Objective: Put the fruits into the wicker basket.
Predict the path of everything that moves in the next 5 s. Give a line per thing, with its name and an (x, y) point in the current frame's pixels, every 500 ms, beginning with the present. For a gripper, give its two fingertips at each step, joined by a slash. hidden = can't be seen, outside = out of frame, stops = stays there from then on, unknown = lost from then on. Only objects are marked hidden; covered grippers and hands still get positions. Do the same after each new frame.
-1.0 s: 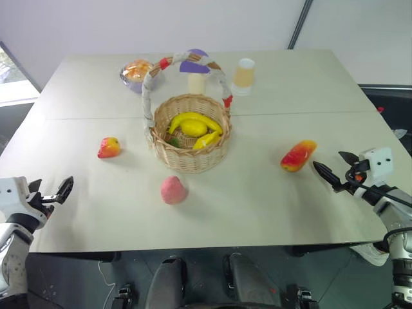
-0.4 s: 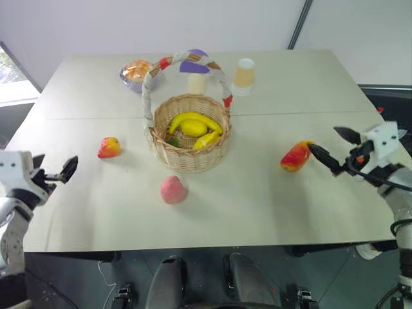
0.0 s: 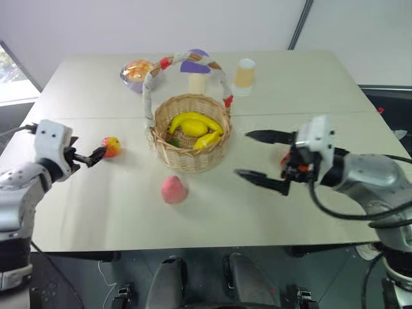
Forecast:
red and yellow pear: (109, 148) (109, 146) (106, 144) (164, 124) (175, 133) (177, 133) (175, 133) (177, 132) (174, 132) stops
pink peach: (173, 190) (173, 190) (173, 190) (173, 190) (173, 190) (173, 190) (172, 181) (169, 145) (173, 145) stops
left gripper: (79, 137)/(106, 148) (103, 136)/(126, 149) (105, 136)/(121, 147) (161, 113)/(182, 132) (191, 109)/(212, 129) (150, 155)/(165, 179) (169, 167)/(183, 192) (169, 135)/(183, 155) (191, 126)/(206, 152) (212, 130)/(226, 160) (218, 139)/(232, 169)
right gripper: (234, 171)/(245, 134) (207, 184)/(215, 146) (205, 180)/(215, 140) (209, 164)/(221, 126) (209, 163)/(222, 127) (213, 166)/(225, 127) (210, 169)/(221, 131) (221, 171)/(234, 137) (270, 147)/(292, 131) (306, 132)/(336, 135) (287, 146)/(314, 152)

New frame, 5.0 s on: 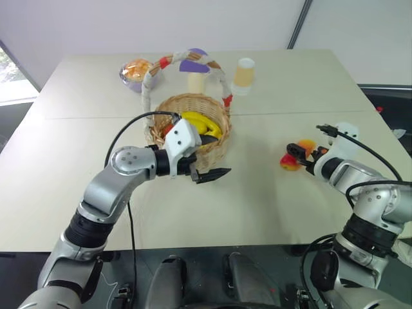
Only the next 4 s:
red and yellow pear: (173, 133) (173, 133) (169, 131) (174, 129) (169, 131) (169, 130) (222, 98) (290, 109) (319, 114)
pink peach: (176, 145) (176, 145) (172, 145) (178, 144) (171, 145) (175, 144) (221, 113) (284, 117) (309, 118)
red and yellow mango: (298, 156) (296, 152) (210, 128) (201, 121) (187, 123) (188, 123) (238, 98) (307, 108) (335, 114)
wicker basket: (190, 125) (190, 125) (185, 125) (192, 123) (185, 123) (188, 122) (248, 97) (309, 109) (337, 115)
long yellow banana: (196, 120) (196, 120) (192, 120) (199, 119) (193, 119) (196, 118) (250, 98) (315, 112) (344, 119)
short yellow banana: (206, 140) (206, 140) (202, 141) (209, 139) (203, 139) (205, 138) (252, 119) (313, 128) (340, 132)
left gripper: (218, 139)/(232, 169) (219, 144)/(232, 175) (155, 135)/(173, 158) (153, 136)/(173, 159) (166, 131)/(186, 154) (169, 138)/(191, 157) (178, 128)/(200, 147) (191, 125)/(214, 144) (198, 126)/(220, 144)
right gripper: (287, 146)/(314, 152) (288, 149)/(310, 151) (207, 143)/(218, 120) (186, 132)/(200, 97) (220, 114)/(242, 97) (216, 98)/(230, 96) (284, 91)/(296, 91) (346, 104)/(359, 106) (382, 112)/(393, 114)

